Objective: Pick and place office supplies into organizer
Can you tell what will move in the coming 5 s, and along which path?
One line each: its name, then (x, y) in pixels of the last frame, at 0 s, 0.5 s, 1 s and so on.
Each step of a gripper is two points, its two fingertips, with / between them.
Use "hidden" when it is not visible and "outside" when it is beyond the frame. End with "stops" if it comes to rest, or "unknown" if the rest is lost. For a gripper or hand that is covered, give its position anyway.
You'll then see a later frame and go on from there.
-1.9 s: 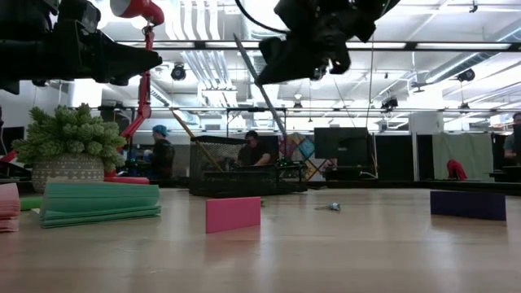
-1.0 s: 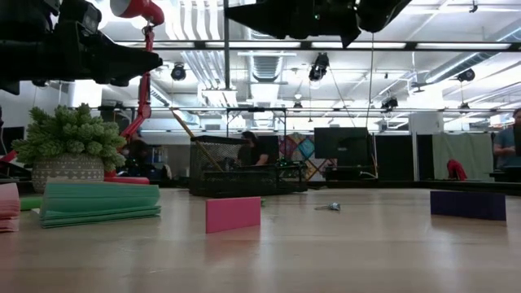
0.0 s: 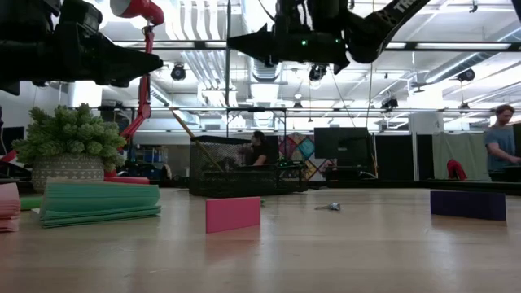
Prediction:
gray-green pencil: (228, 53) (220, 81) (216, 99) (215, 117) (216, 133) (217, 140) (207, 150) (202, 148) stops
robot's right gripper: (228, 44)/(228, 44) (220, 71)/(220, 71) (215, 93)/(215, 93) (214, 111)/(214, 111) (216, 127)/(216, 127) (218, 134)/(218, 134) (219, 134)/(219, 134) (219, 134)/(219, 134) (219, 118)/(220, 118) (249, 89)/(249, 94) (296, 76)/(290, 87)

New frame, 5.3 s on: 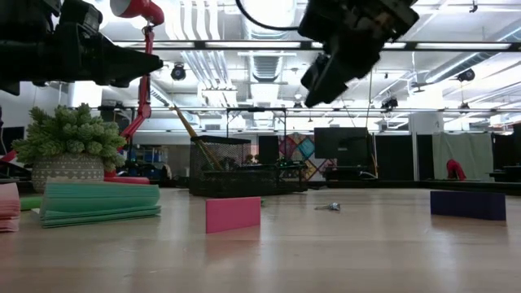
silver screw: (329, 207) (329, 207) (329, 207) (329, 207) (329, 207) (329, 207) (329, 207) (329, 207) (329, 207) (320, 200) (286, 172)
robot's right gripper: (318, 96)/(309, 106) (330, 152)/(314, 156) (332, 174)/(322, 176) (336, 194)/(327, 192) (340, 205)/(331, 203) (335, 215)/(327, 211) (343, 218)/(335, 215) (345, 220)/(340, 218) (344, 219)/(341, 218) (329, 207)/(326, 206) (297, 175)/(294, 174)

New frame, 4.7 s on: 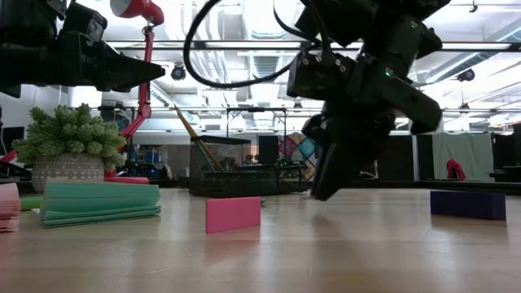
silver screw: (313, 196) (268, 156) (245, 144) (238, 132) (237, 131) (239, 138) (242, 147) (242, 157) (243, 168) (245, 169) (246, 171)
robot's right gripper: (319, 197)/(316, 197) (275, 157)/(273, 156) (247, 143)/(247, 141) (244, 134)/(244, 131) (234, 126)/(233, 125) (242, 139)/(241, 138) (243, 140)/(243, 139) (244, 143)/(245, 142) (245, 163)/(245, 162) (244, 170)/(245, 169) (248, 173)/(248, 171)

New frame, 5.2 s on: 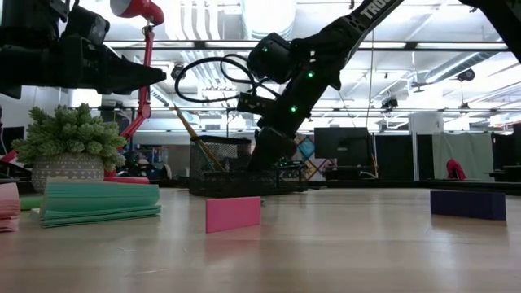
robot's right gripper: (248, 173)/(248, 171) (248, 173)/(248, 171) (248, 174)/(248, 170) (246, 171)/(247, 169) (247, 167)/(248, 165) (258, 170)/(258, 168) (311, 175)/(311, 174) (377, 177)/(374, 175) (391, 132)/(393, 131) (407, 128)/(414, 128) (418, 115)/(425, 121)

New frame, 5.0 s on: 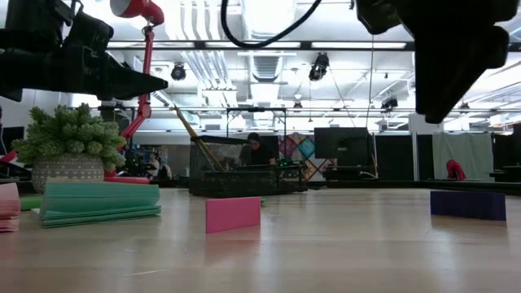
dark purple sticky note pad: (467, 205) (467, 205) (467, 205) (467, 205) (467, 205) (461, 204) (439, 198) (335, 155) (281, 142) (266, 143) (251, 144)
robot's right gripper: (421, 116)/(428, 122) (445, 157)/(453, 159) (454, 192)/(461, 188) (460, 213)/(466, 208) (460, 215)/(464, 212) (462, 213)/(462, 213) (436, 207)/(436, 206) (333, 157)/(334, 157) (260, 141)/(260, 140) (248, 143)/(248, 143) (245, 147)/(245, 147)

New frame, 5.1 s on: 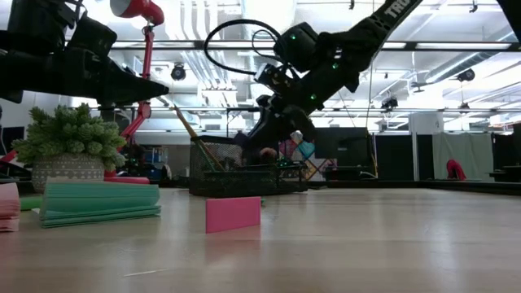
dark purple sticky note pad: (247, 144) (243, 138) (236, 128) (238, 136) (235, 158) (237, 161) (238, 165) (239, 170) (240, 176) stops
robot's right gripper: (245, 147)/(245, 147) (240, 141)/(240, 141) (234, 131)/(234, 131) (237, 140)/(237, 140) (234, 160)/(233, 160) (238, 166)/(237, 165) (239, 167)/(237, 164) (234, 162)/(235, 159) (234, 157)/(236, 158) (227, 147)/(229, 149) (221, 136)/(222, 139)

